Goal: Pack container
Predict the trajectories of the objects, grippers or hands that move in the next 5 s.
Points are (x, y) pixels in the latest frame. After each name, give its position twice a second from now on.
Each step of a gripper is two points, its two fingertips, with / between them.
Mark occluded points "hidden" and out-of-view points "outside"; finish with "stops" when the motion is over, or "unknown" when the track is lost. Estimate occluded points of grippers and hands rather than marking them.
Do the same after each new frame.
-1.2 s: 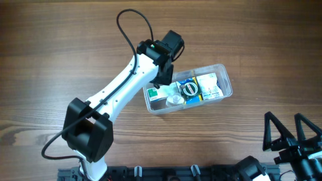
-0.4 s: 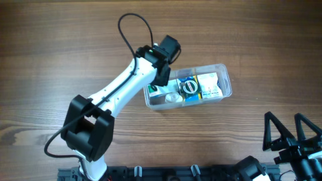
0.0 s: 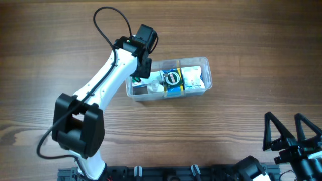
robot's left gripper: (130, 71)/(143, 73) (107, 61)/(126, 60) (46, 121)/(81, 115) (48, 127)/(81, 120) (85, 85)/(115, 84) (89, 99)/(114, 98) (85, 100)/(109, 98) stops
robot's right gripper: (268, 116)/(296, 116) (268, 116)/(296, 116) (267, 116)/(296, 116) (268, 116)/(296, 116) (267, 116)/(296, 116) (268, 116)/(296, 116) (268, 116)/(296, 116) (267, 116)/(296, 116) (261, 85)/(287, 99) (241, 97)/(266, 102) (230, 102)/(254, 107)

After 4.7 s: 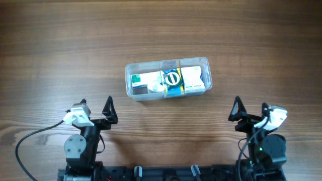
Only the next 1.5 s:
robot's right gripper: (238, 99)/(262, 104) (229, 102)/(252, 107) stops

